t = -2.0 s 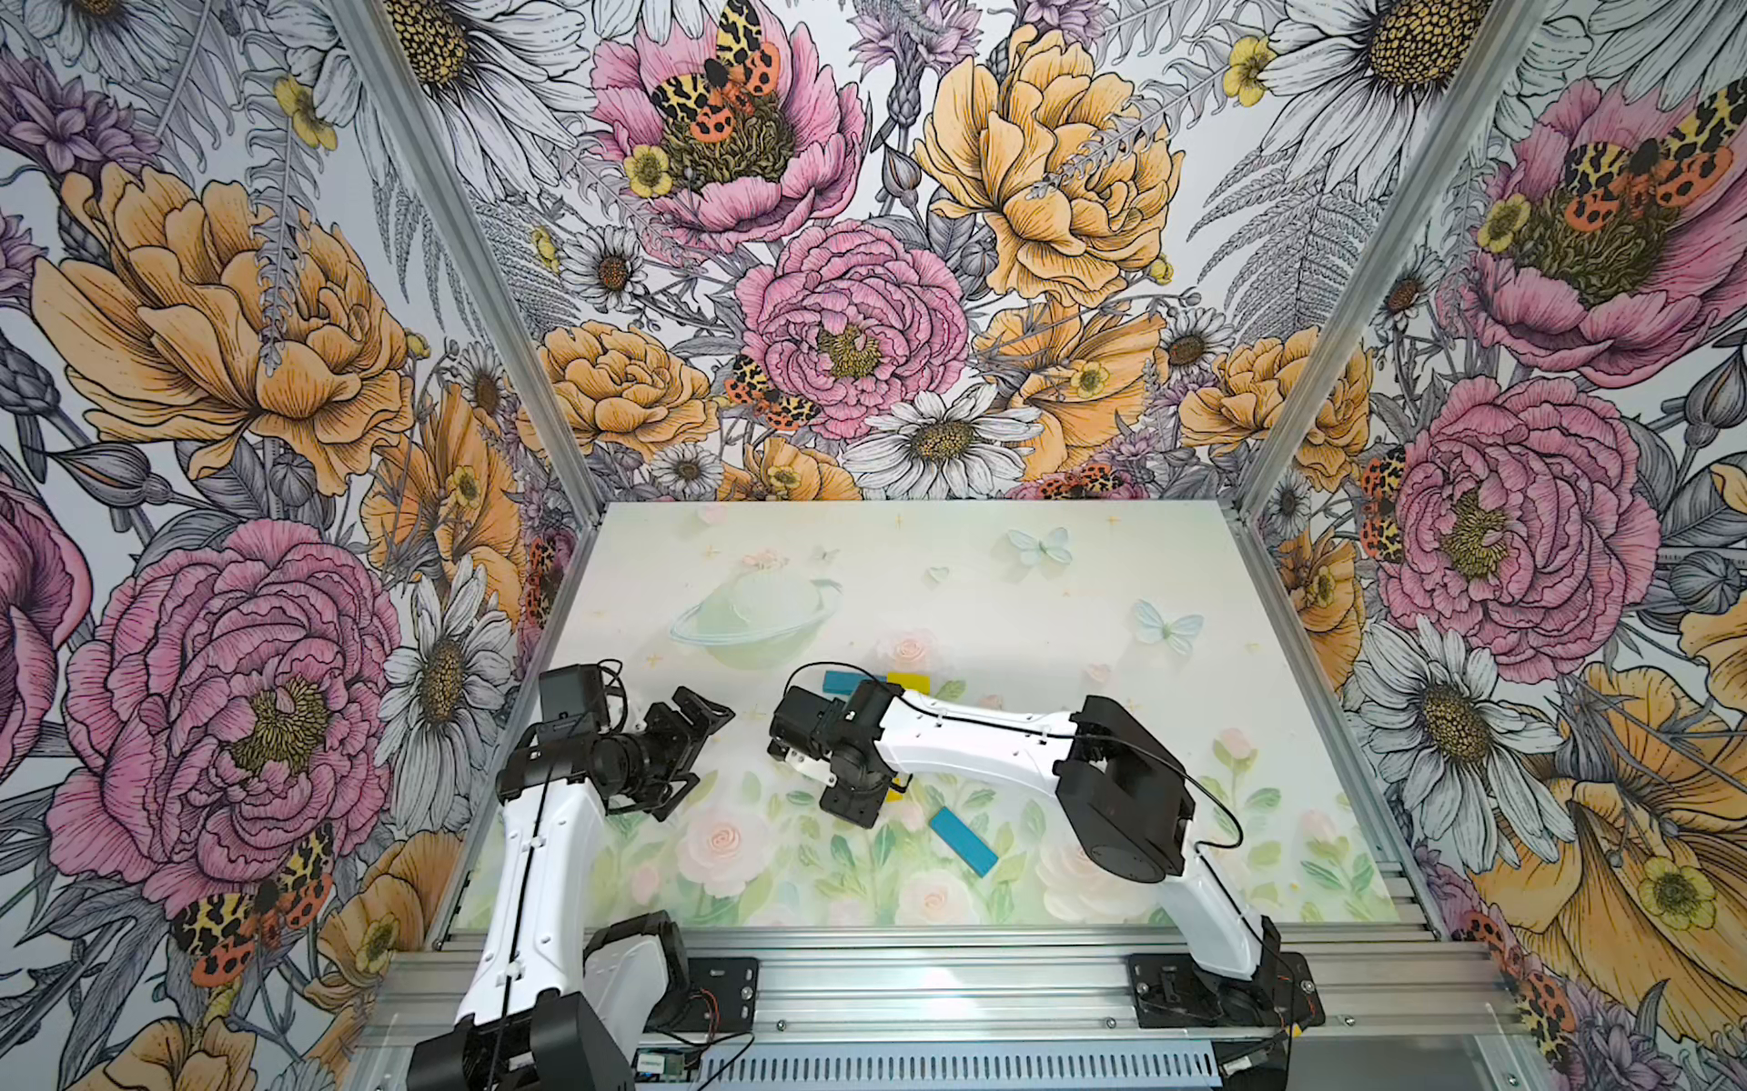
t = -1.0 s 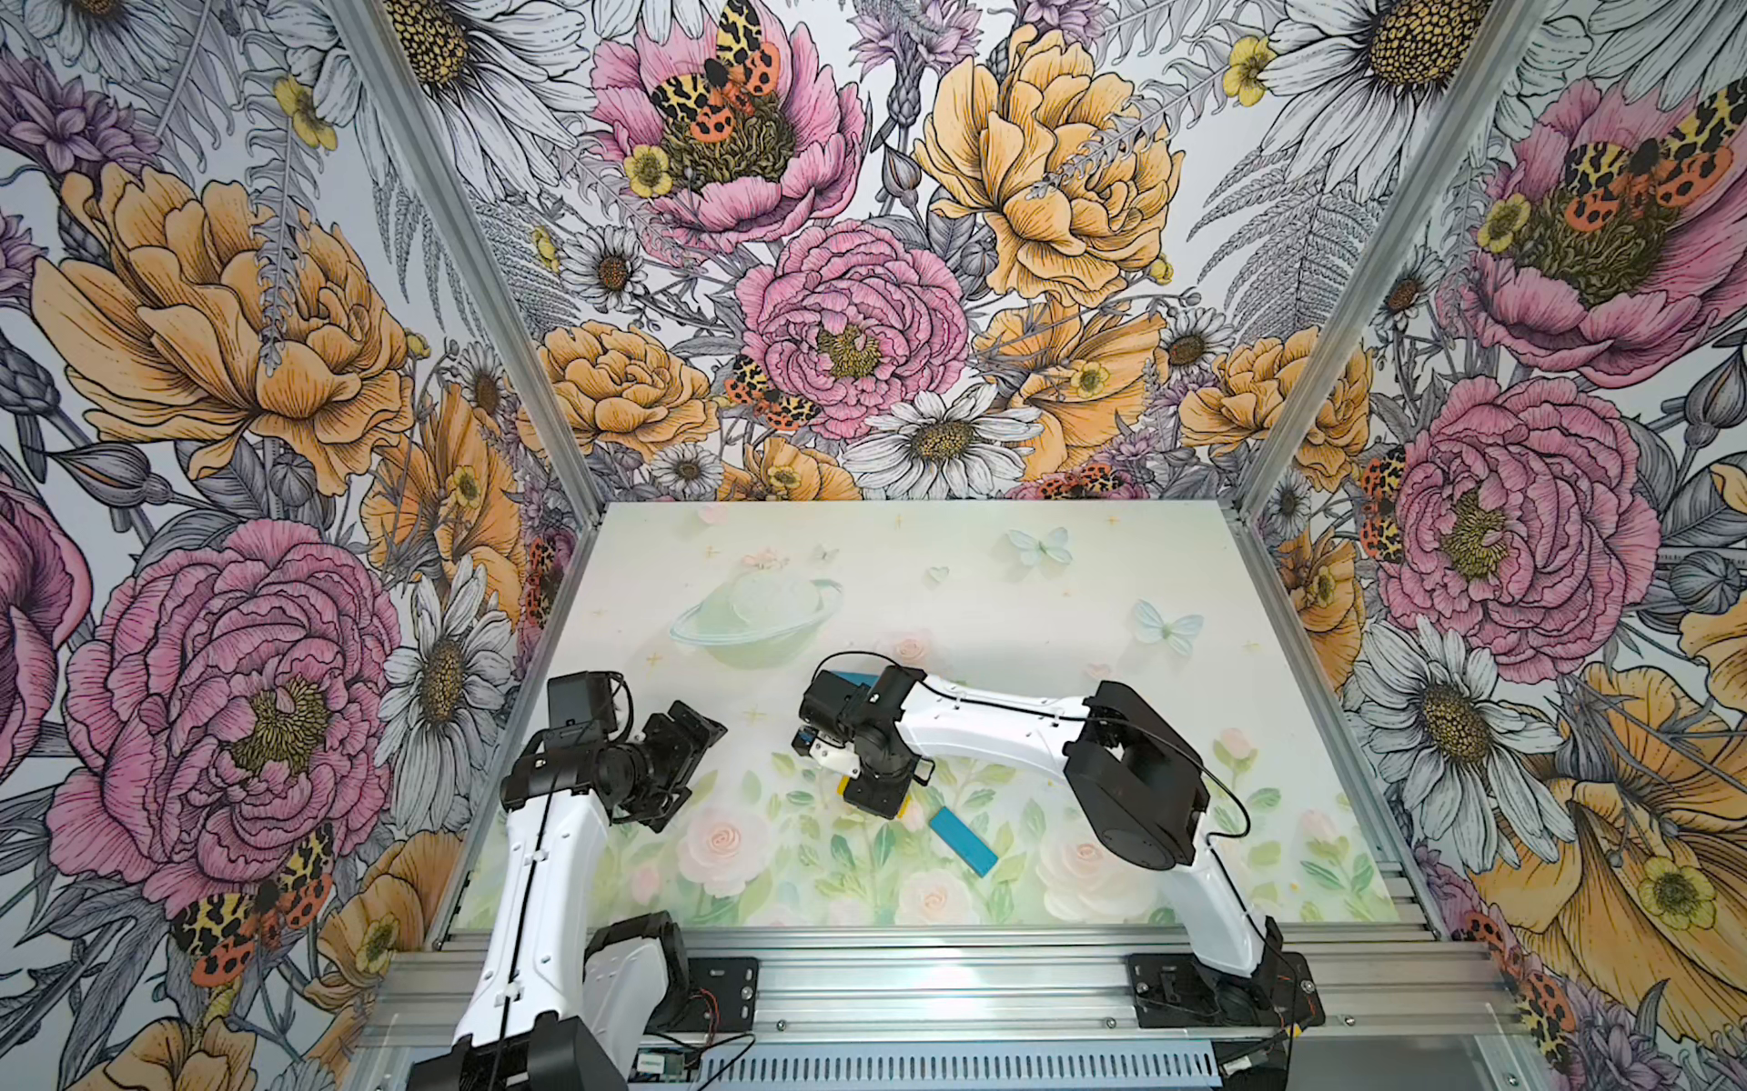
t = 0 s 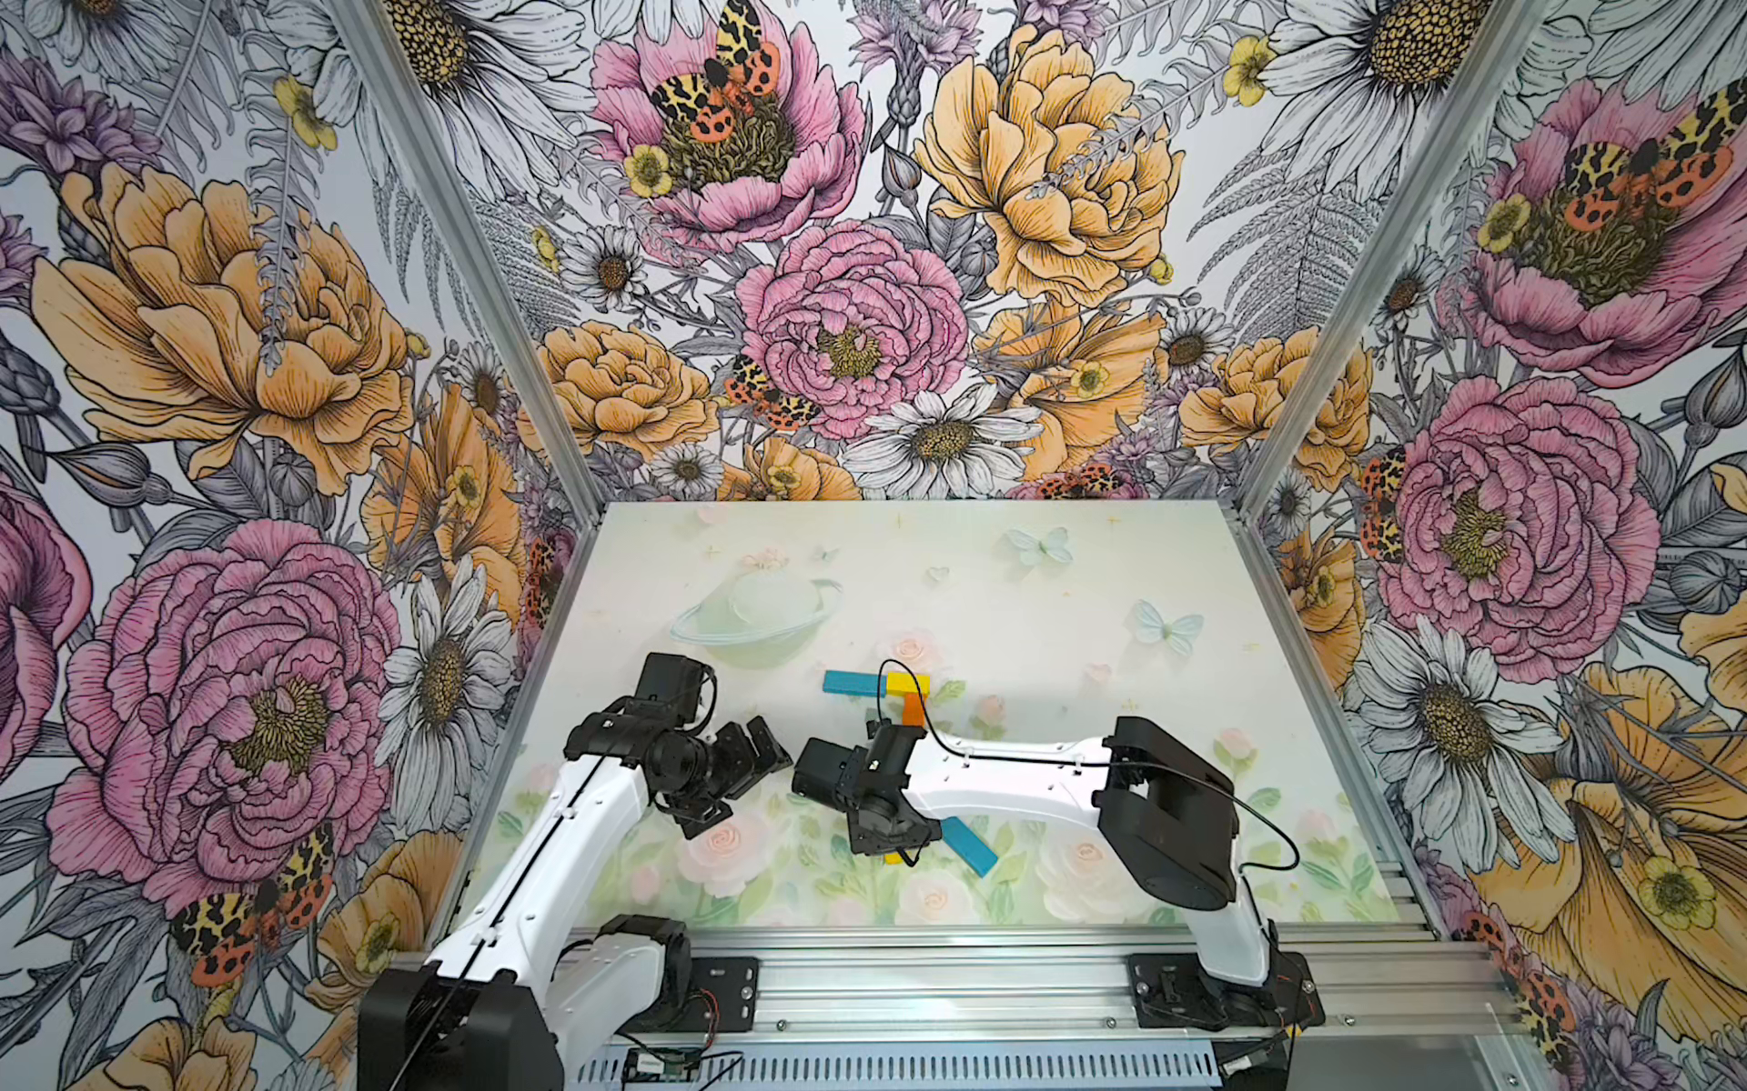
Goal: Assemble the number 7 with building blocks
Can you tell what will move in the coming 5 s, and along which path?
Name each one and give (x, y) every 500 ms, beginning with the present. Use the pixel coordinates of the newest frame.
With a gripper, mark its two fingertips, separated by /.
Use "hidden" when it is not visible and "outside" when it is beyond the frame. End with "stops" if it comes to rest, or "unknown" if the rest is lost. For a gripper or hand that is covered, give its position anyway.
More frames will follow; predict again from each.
long yellow block: (887, 832) (898, 813) (893, 811) (895, 813) (898, 805) (904, 796) stops
robot's right gripper: (883, 832)/(907, 828) (890, 816)/(914, 817) (880, 812)/(907, 815) (884, 815)/(908, 817) (889, 806)/(913, 809) (893, 798)/(917, 801) stops

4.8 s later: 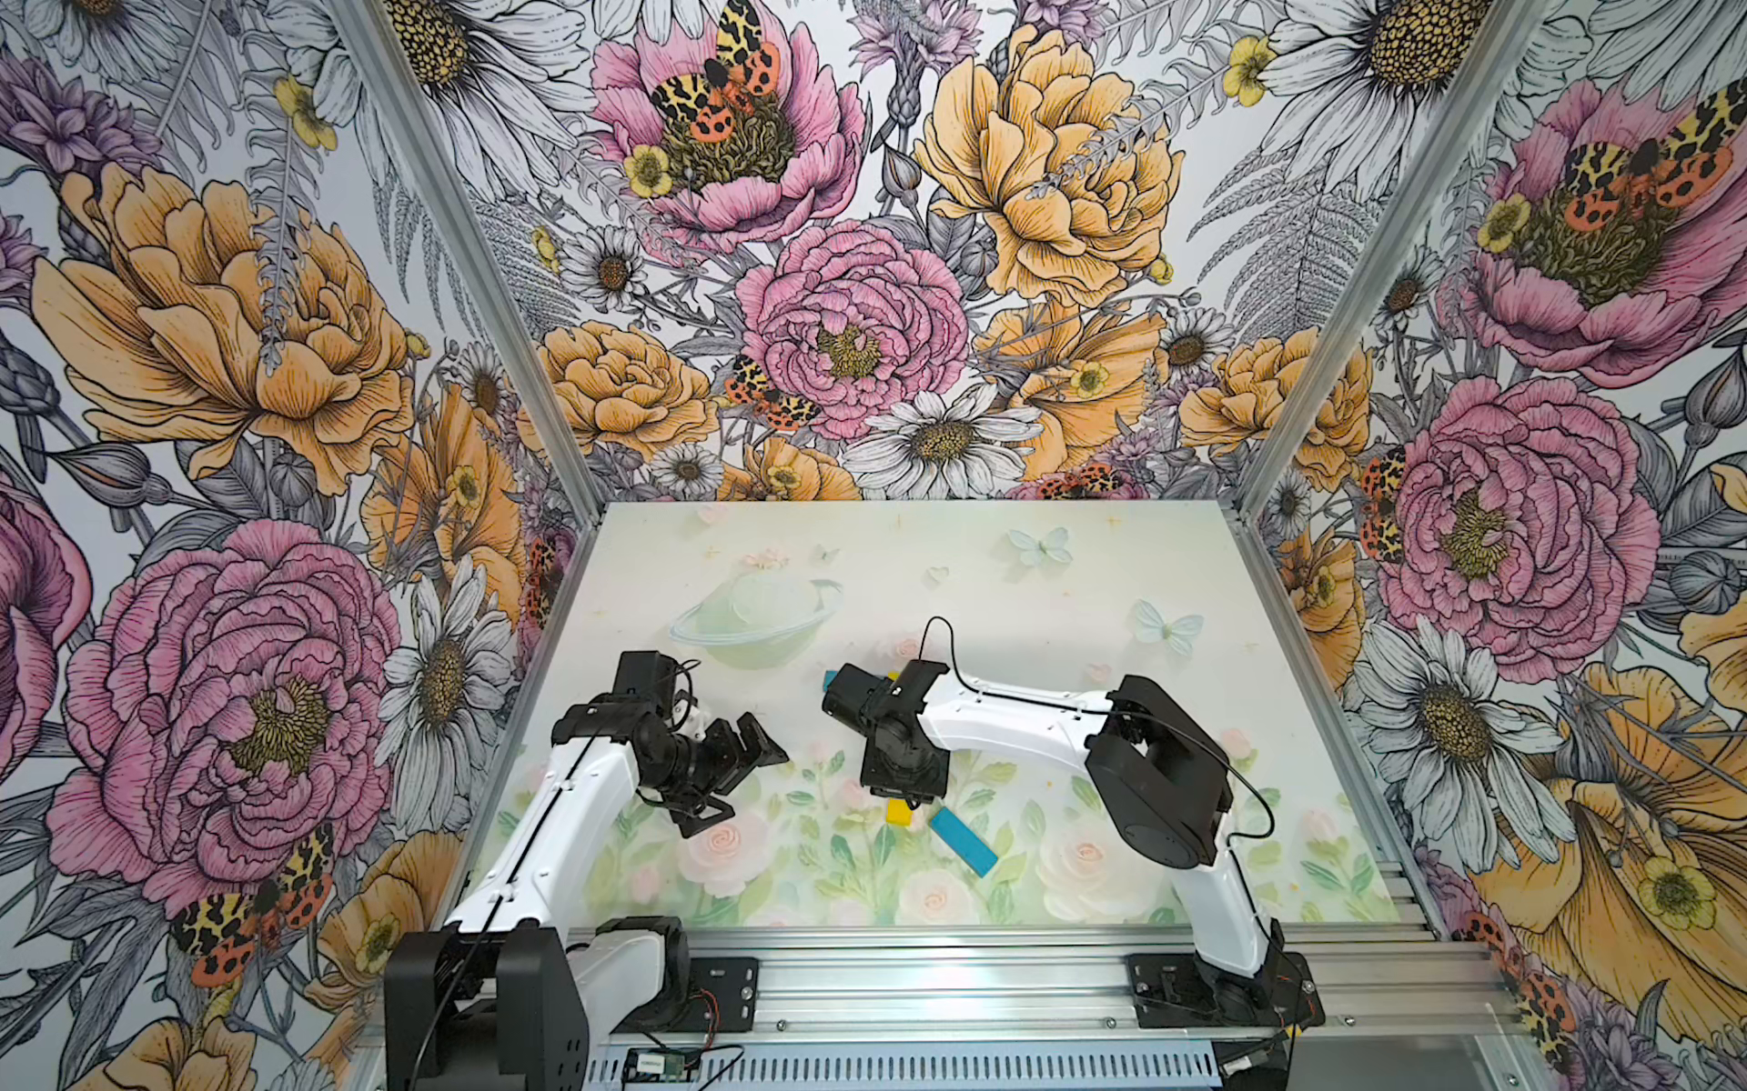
robot's right gripper: (892, 790)/(916, 793) (892, 785)/(920, 789) (896, 784)/(920, 787) (894, 783)/(921, 788) (896, 784)/(921, 787) (896, 784)/(921, 787) (896, 784)/(921, 786) (885, 780)/(945, 786) (877, 754)/(940, 754) (935, 844)/(990, 824) (927, 847)/(976, 826)

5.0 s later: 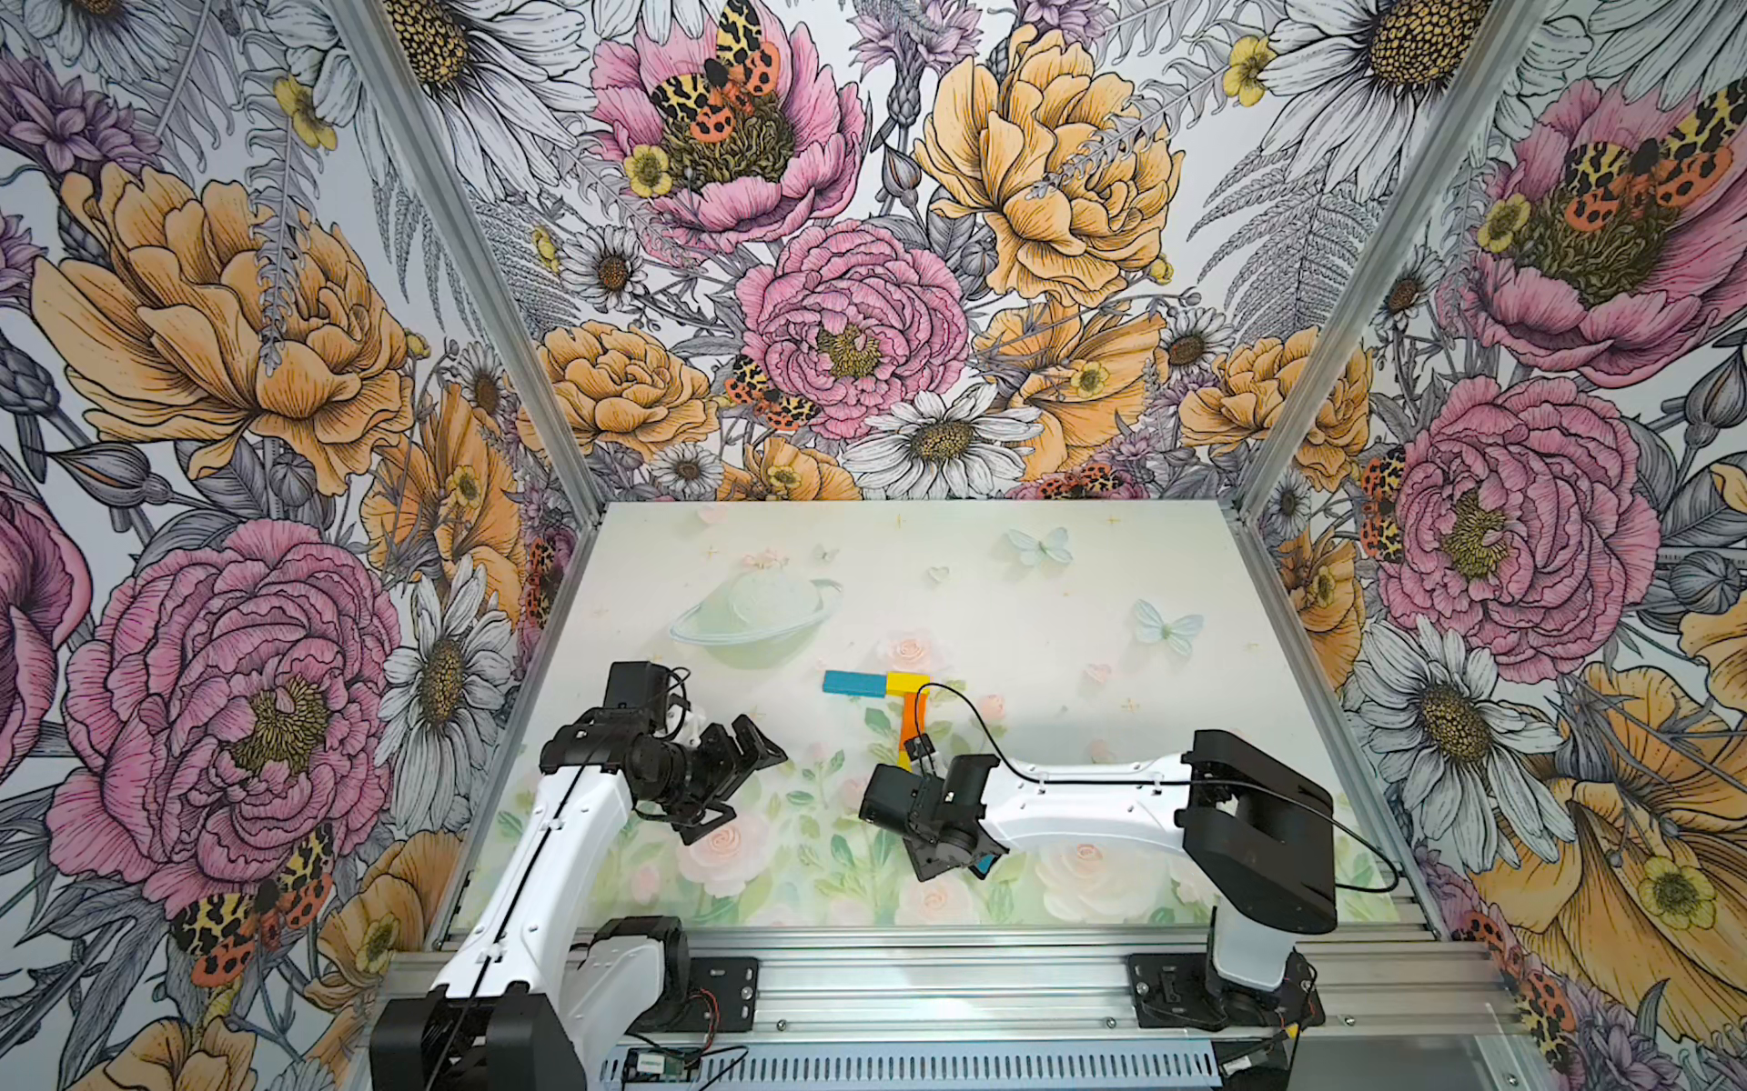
long blue block: (964, 843) (953, 861) (887, 890) (897, 894) (904, 885) (905, 878) (902, 874) (900, 871) (896, 866) stops
robot's right gripper: (927, 847)/(976, 826) (934, 852)/(956, 844) (869, 873)/(895, 870) (892, 876)/(918, 883) (901, 859)/(927, 866) (893, 856)/(922, 863) (891, 849)/(922, 857) (892, 842)/(916, 849) stops

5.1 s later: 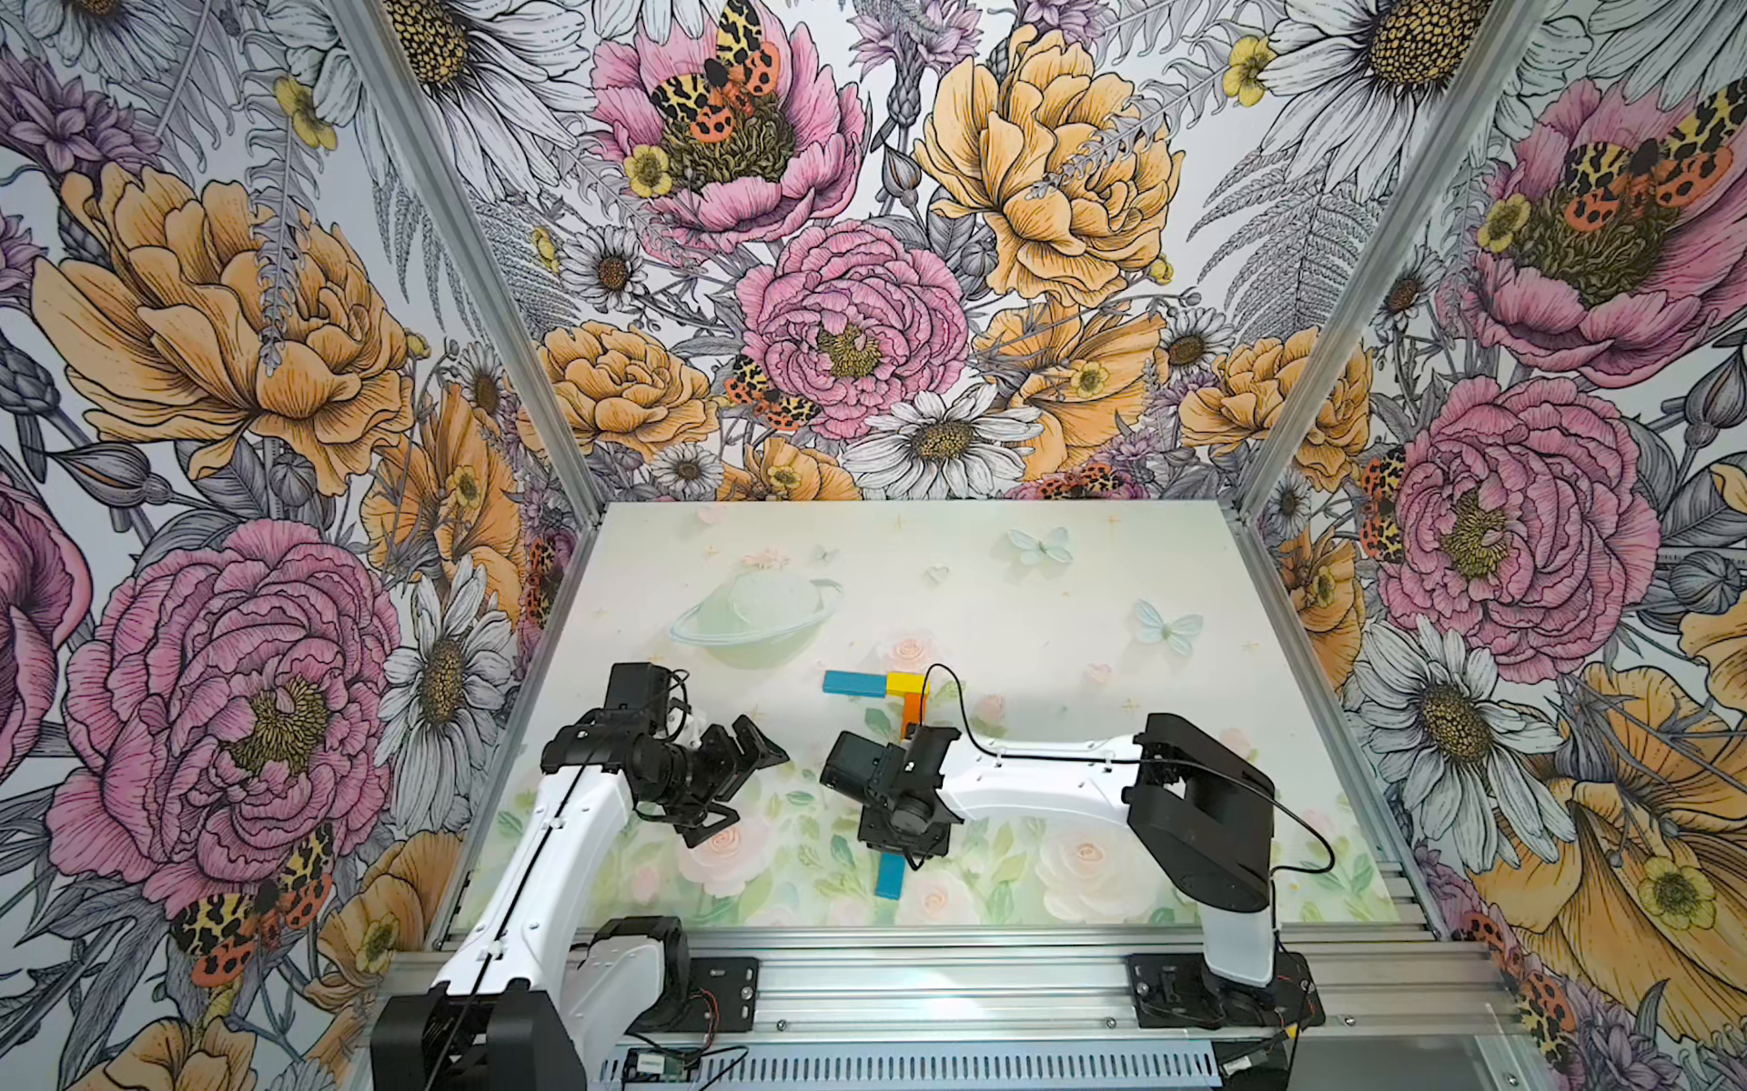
robot's left gripper: (739, 814)/(786, 757) (739, 815)/(786, 758) (739, 815)/(786, 758) (739, 816)/(786, 759) (736, 813)/(784, 757) (717, 752)/(768, 703) (647, 658)/(713, 629) (648, 677)/(715, 662) (660, 641)/(727, 633) stops
robot's right gripper: (885, 835)/(910, 840) (893, 836)/(917, 841) (890, 833)/(914, 837) (883, 832)/(921, 837) (820, 747)/(895, 762) (961, 558)/(1030, 569) (1098, 598)/(1157, 615) (1181, 603)/(1244, 624) (1123, 621)/(1189, 627) (1133, 633)/(1201, 638) (1128, 637)/(1195, 637)

